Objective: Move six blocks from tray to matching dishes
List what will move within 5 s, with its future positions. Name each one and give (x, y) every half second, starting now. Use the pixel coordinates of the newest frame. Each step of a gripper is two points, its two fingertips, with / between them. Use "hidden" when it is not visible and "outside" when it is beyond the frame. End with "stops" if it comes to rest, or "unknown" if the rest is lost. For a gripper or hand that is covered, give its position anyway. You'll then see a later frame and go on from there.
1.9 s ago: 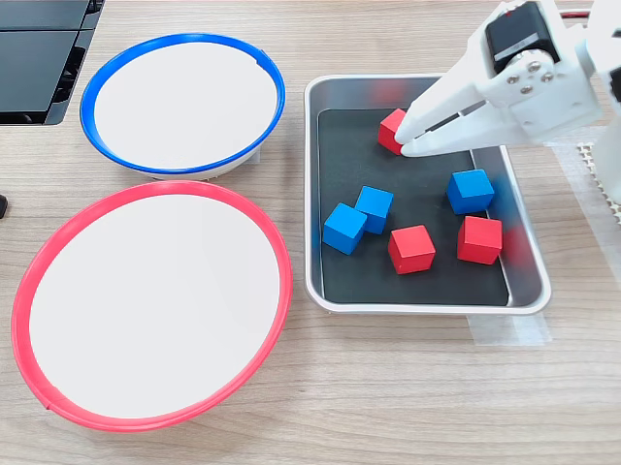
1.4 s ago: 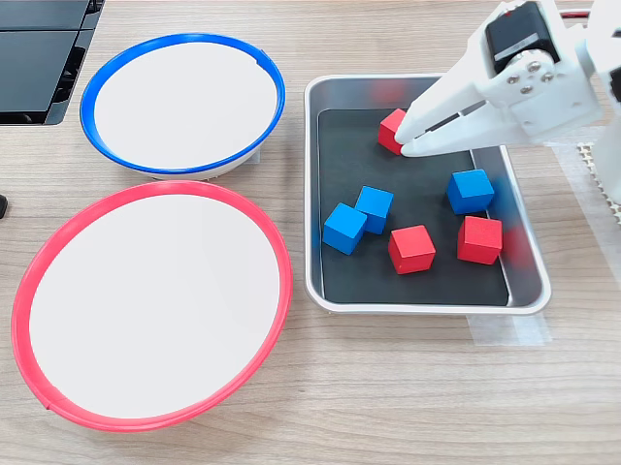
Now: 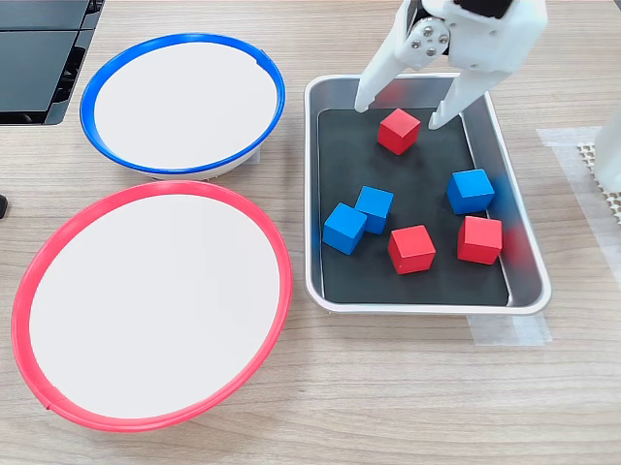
red block: (399, 132) (388, 130) (377, 129) (270, 210) (132, 315) (131, 306) stops
blue block: (374, 209) (374, 209) (374, 209) (374, 209) (374, 209) (374, 209) (374, 210) (317, 186) (220, 147) (162, 123) (162, 123)
blue block: (344, 229) (344, 229) (344, 229) (344, 229) (344, 229) (344, 229) (344, 229) (344, 229) (344, 231) (349, 223) (359, 200)
gripper: (420, 122)/(377, 113) (407, 142)/(376, 133) (410, 133)/(403, 131) (232, 202)/(229, 202) (256, 262)/(221, 277) (440, 160)/(399, 166) (401, 202)/(365, 198) (390, 190)/(388, 190) (220, 125)/(200, 117) (325, 121)/(322, 122) (361, 207)/(333, 230)

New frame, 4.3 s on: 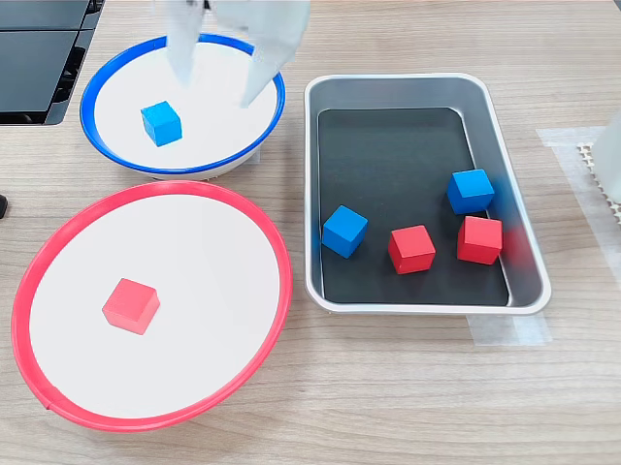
blue block: (344, 232) (355, 209) (366, 187) (340, 156) (200, 111) (187, 136) (187, 136) (187, 136) hidden (187, 136) (187, 136)
red block: (411, 249) (411, 249) (411, 249) (411, 249) (411, 249) (412, 249) (417, 251) (387, 263) (223, 317) (157, 335) (157, 335)
gripper: (240, 117)/(213, 108) (372, 186)/(342, 205) (366, 219)/(347, 240) (338, 140)/(336, 141) (209, 116)/(178, 111) (362, 128)/(360, 128) (421, 223)/(380, 230) (417, 241)/(413, 242) (226, 270)/(204, 273) (393, 170)/(392, 170) (484, 199)/(469, 221)

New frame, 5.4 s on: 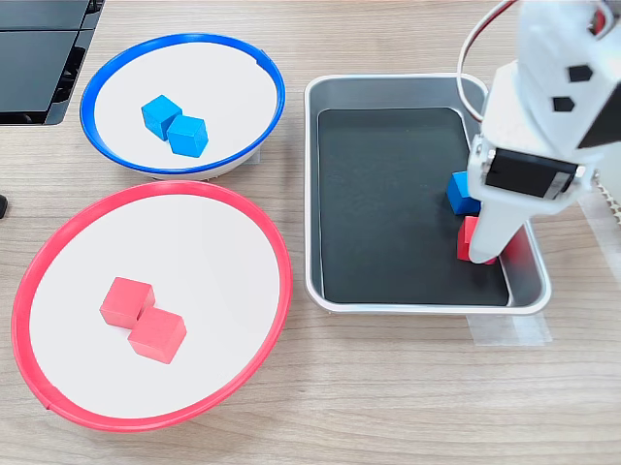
red block: (479, 240) (428, 205) (183, 284) (177, 282) stops
blue block: (471, 192) (471, 192) (471, 192) (471, 192) (470, 192) (470, 192) (442, 171) (233, 144) (162, 138) stops
gripper: (479, 216)/(472, 239) (419, 186)/(418, 187) (199, 246)/(167, 256) (384, 139)/(384, 140) (452, 132)/(448, 148) (447, 162)/(450, 189) (433, 155)/(433, 156) (183, 96)/(179, 95) (225, 11)/(223, 10) (398, 112)/(398, 112) (415, 127)/(415, 127)

